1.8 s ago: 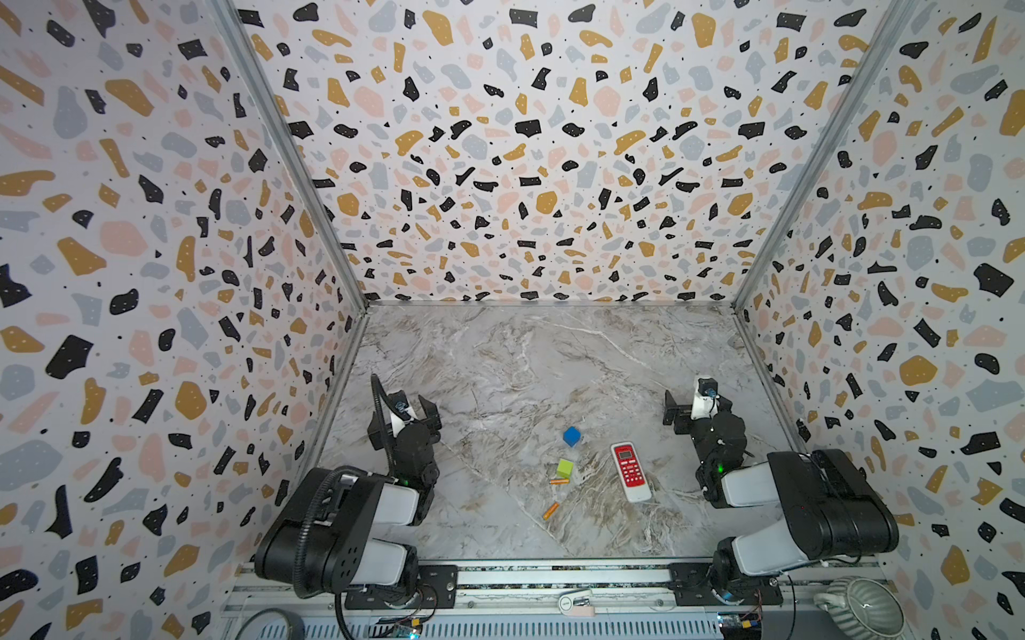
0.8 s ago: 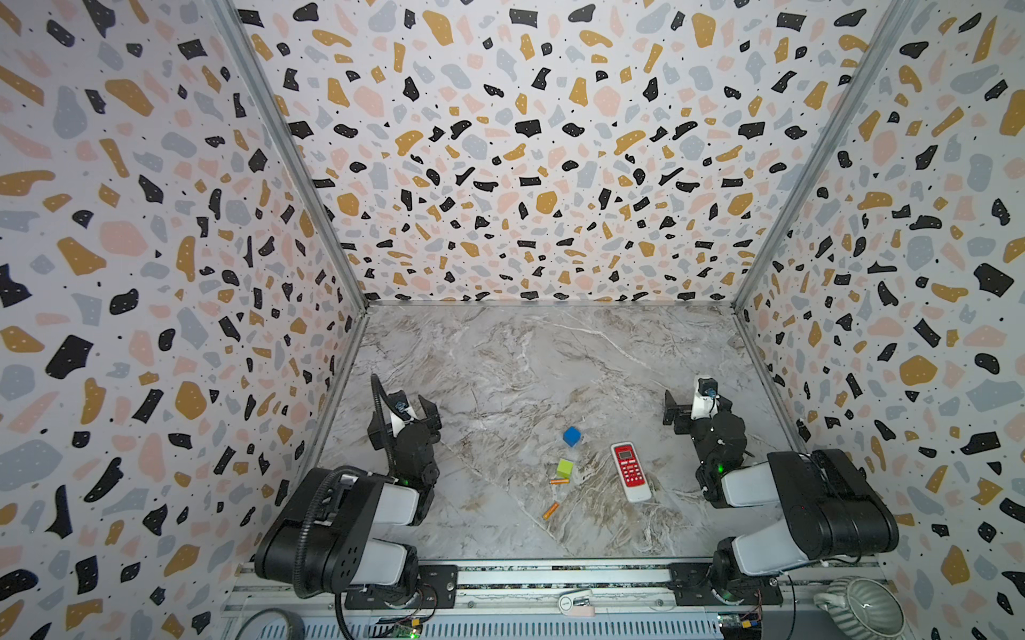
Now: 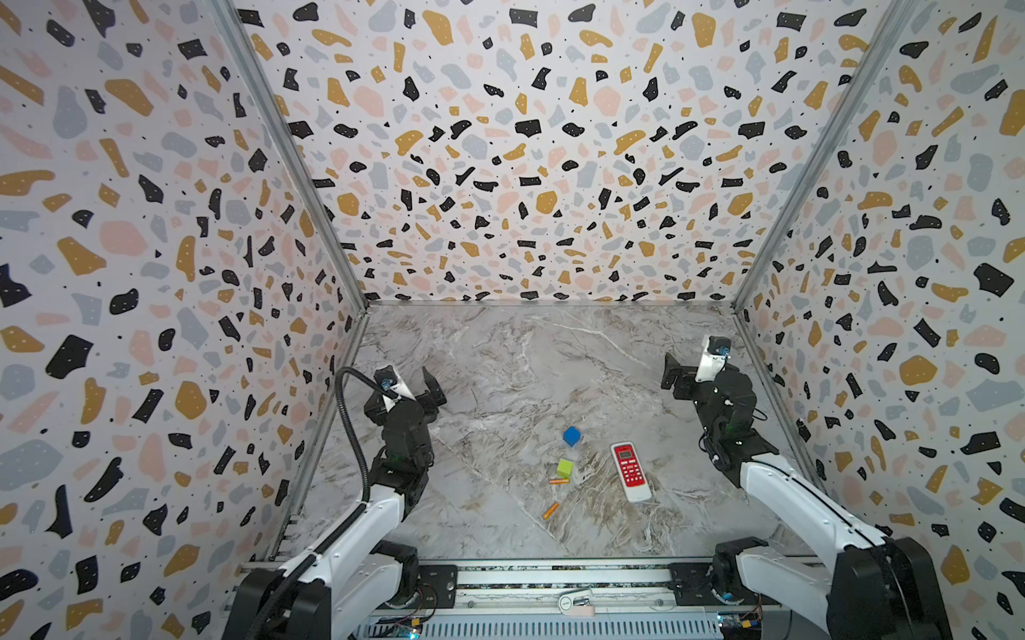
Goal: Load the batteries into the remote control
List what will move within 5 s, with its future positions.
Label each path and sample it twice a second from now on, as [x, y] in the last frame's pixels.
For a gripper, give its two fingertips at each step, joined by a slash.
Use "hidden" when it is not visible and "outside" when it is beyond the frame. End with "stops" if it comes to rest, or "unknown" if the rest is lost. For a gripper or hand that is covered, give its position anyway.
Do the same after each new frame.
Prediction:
red and white remote control: [631, 472] [631, 472] [631, 472] [631, 472] [626, 468] [608, 454] [573, 430] [570, 429] [567, 431] [565, 438] [566, 442]
left gripper: [378, 374]/[424, 366] [467, 400]/[499, 396] [525, 418]/[548, 416] [532, 420]/[554, 418] [535, 421]/[558, 420] [542, 418]/[565, 421] [553, 397]/[573, 422] [552, 402]/[575, 430] [552, 406]/[577, 438] [553, 411]/[578, 442] [557, 416]/[580, 442]
right gripper: [668, 354]/[711, 357] [632, 424]/[666, 421] [612, 476]/[642, 470] [618, 486]/[645, 480] [619, 484]/[640, 477] [603, 475]/[625, 465] [575, 461]/[594, 442] [574, 461]/[588, 438] stops

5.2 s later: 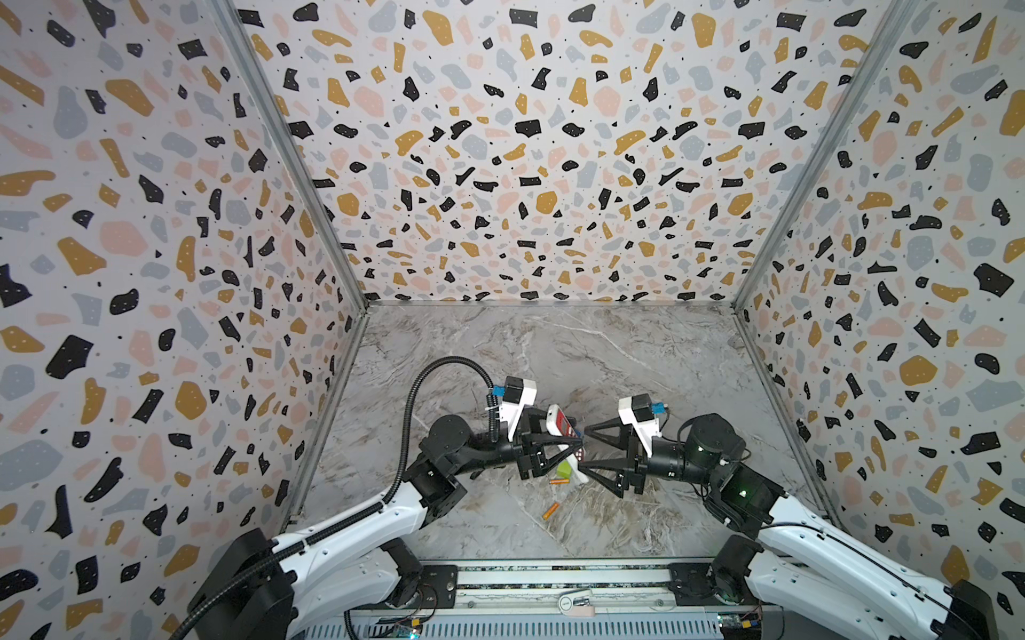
red and white remote control: [567, 443] [572, 413] [570, 410] [570, 410] [570, 410] [573, 409] [591, 395] [578, 407] [571, 417] [569, 423] [570, 428]
white battery cover: hidden hidden hidden hidden hidden hidden [604, 414] [594, 424] [587, 434] [585, 441] [585, 445]
left gripper: [559, 418]/[581, 442] [570, 392]/[586, 402] [565, 390]/[581, 393] [565, 390]/[580, 392] [565, 390]/[580, 392] [565, 390]/[581, 393] [560, 388]/[589, 398] [554, 386]/[585, 411] [553, 389]/[580, 413] [551, 394]/[577, 411] [552, 397]/[578, 411]
right gripper: [577, 466]/[585, 429] [573, 456]/[596, 416] [562, 445]/[589, 413] [574, 437]/[590, 415] [578, 435]/[591, 418] [581, 432]/[594, 419] [590, 415]/[609, 408] [584, 428]/[604, 418] [581, 441]/[599, 427] stops

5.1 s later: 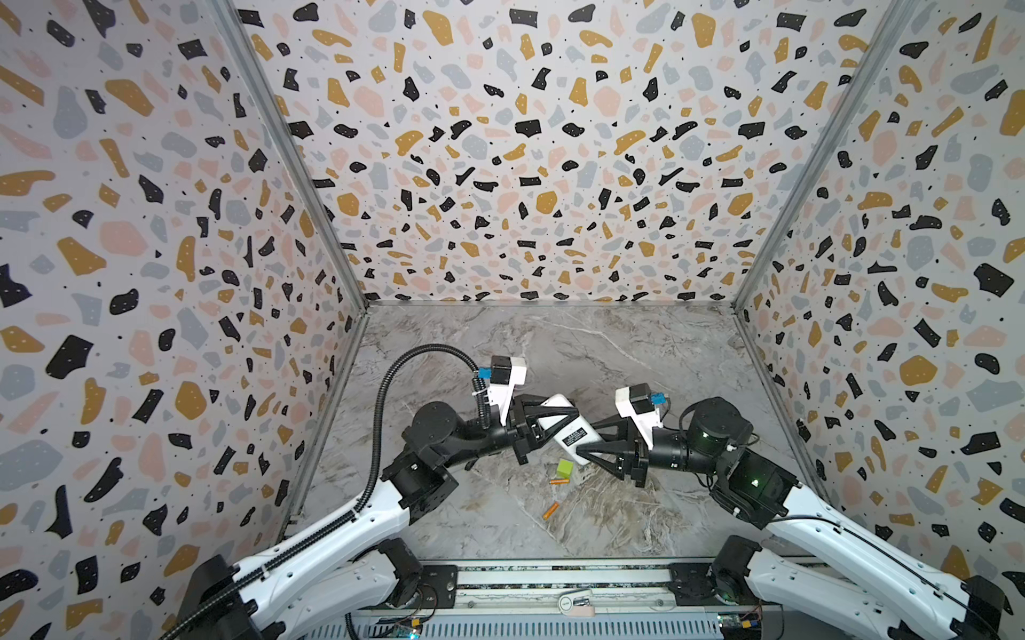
red and white remote control: [570, 429] [566, 418] [554, 406] [552, 406] [553, 409] [552, 409] [551, 407] [551, 406] [546, 408] [537, 412] [533, 419]
white battery cover: [585, 446] [579, 436] [569, 421] [569, 420] [570, 422] [570, 422] [569, 421] [569, 421] [568, 423] [574, 428] [594, 445]
left gripper: [553, 398]/[578, 411] [551, 392]/[569, 397] [537, 385]/[552, 382] [534, 387]/[548, 382] [535, 390]/[549, 385] [534, 390]/[548, 385] [533, 388]/[547, 383] [532, 387]/[545, 382] [527, 388]/[541, 384] [519, 393]/[533, 389] [514, 400]/[529, 397]
right gripper: [577, 450]/[593, 426] [597, 418]/[609, 396] [599, 420]/[609, 410] [586, 422]/[595, 414] [575, 421]/[585, 414] [572, 420]/[582, 414] [572, 418]/[582, 413] [572, 418]/[581, 413] [572, 419]/[581, 414] [579, 424]/[586, 419] [597, 442]/[603, 436]

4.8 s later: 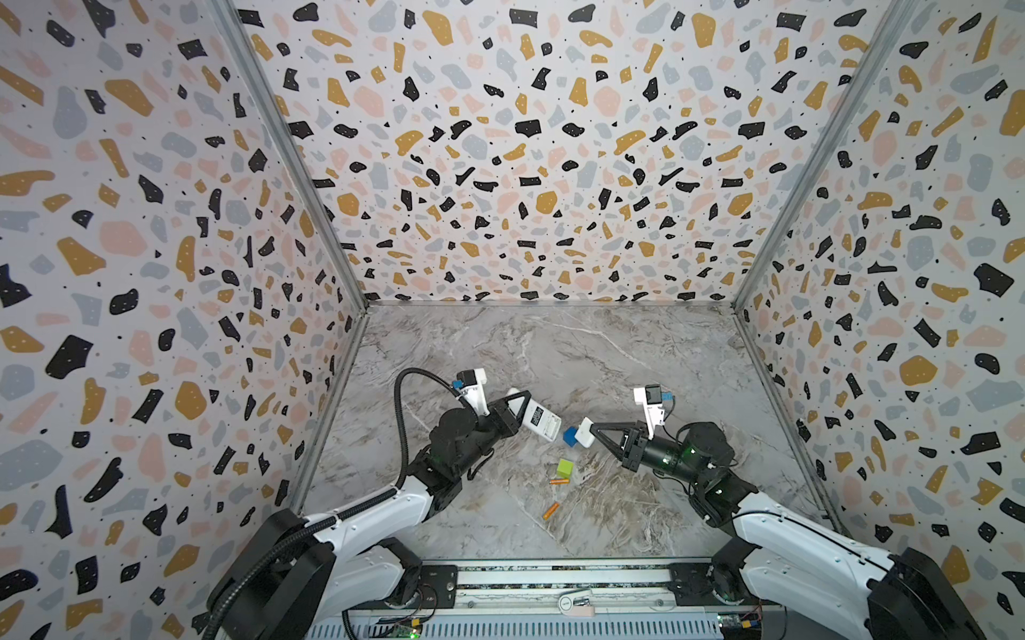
red and white remote control: [533, 416] [531, 424] [530, 430] [530, 430] [529, 431] [524, 434] [517, 452] [511, 470] stops
white battery cover: [585, 432] [605, 462] [609, 478] stops
left gripper: [516, 397]/[530, 394] [512, 405]/[527, 401] [511, 411]/[525, 407] [511, 411]/[525, 408] [510, 412]/[525, 409] [506, 414]/[520, 411] [499, 432]/[513, 429] [492, 450]/[506, 446] [490, 453]/[505, 448] [485, 462]/[498, 450] [487, 468]/[498, 453]
right gripper: [589, 429]/[596, 424] [606, 458]/[611, 452] [609, 474]/[615, 467] [611, 473]/[617, 467] [614, 471]/[621, 465] [617, 467]/[625, 461] [614, 460]/[626, 454] [612, 453]/[628, 448] stops

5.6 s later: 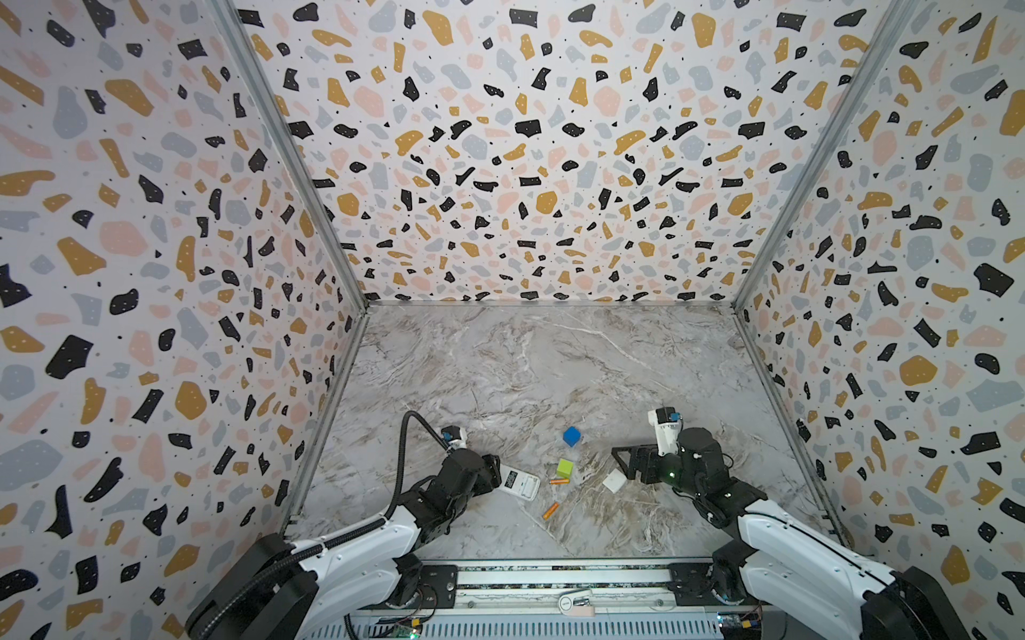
left gripper: [489, 475]/[498, 458] [497, 483]/[508, 461] [503, 496]/[509, 469] [498, 493]/[508, 462] [527, 493]/[535, 466] [548, 512]/[562, 488] [553, 515]/[567, 498] [551, 518]/[562, 504] [549, 515]/[557, 507] stops
right gripper: [612, 450]/[628, 446] [610, 451]/[626, 446] [609, 453]/[626, 448] [607, 446]/[625, 443] [605, 440]/[626, 435] [612, 435]/[636, 432] [626, 435]/[650, 434] [631, 437]/[657, 434] stops

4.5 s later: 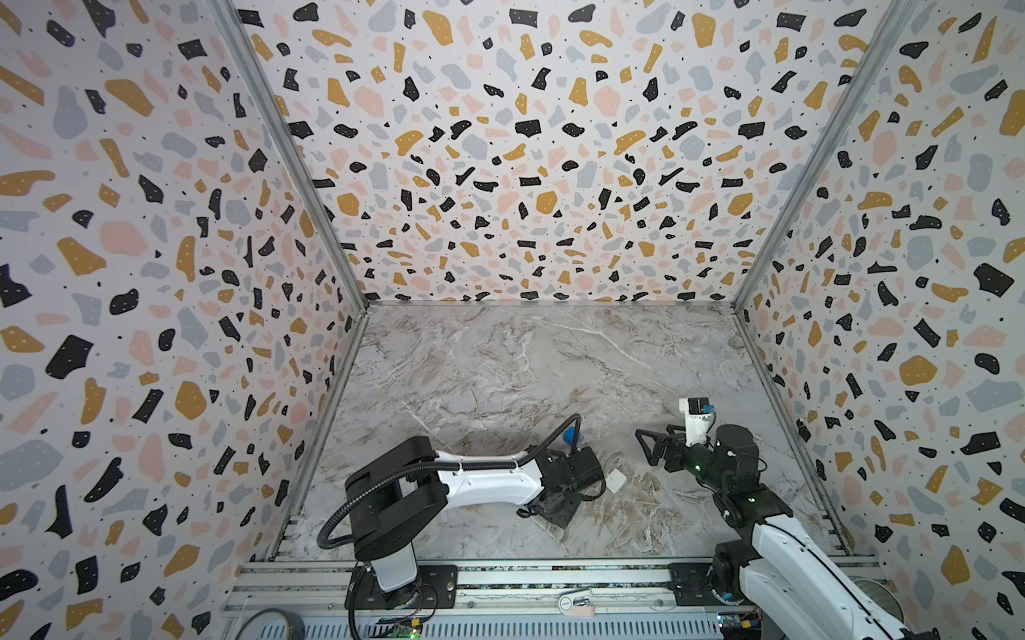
left gripper: [548, 514]/[554, 507] [549, 509]/[556, 502] [548, 494]/[554, 488] [536, 483]/[543, 478] [533, 488]/[540, 483] [533, 488]/[540, 483] [533, 490]/[540, 483] [533, 490]/[540, 483] [533, 489]/[540, 482] [533, 488]/[541, 480] [538, 472]/[549, 459]

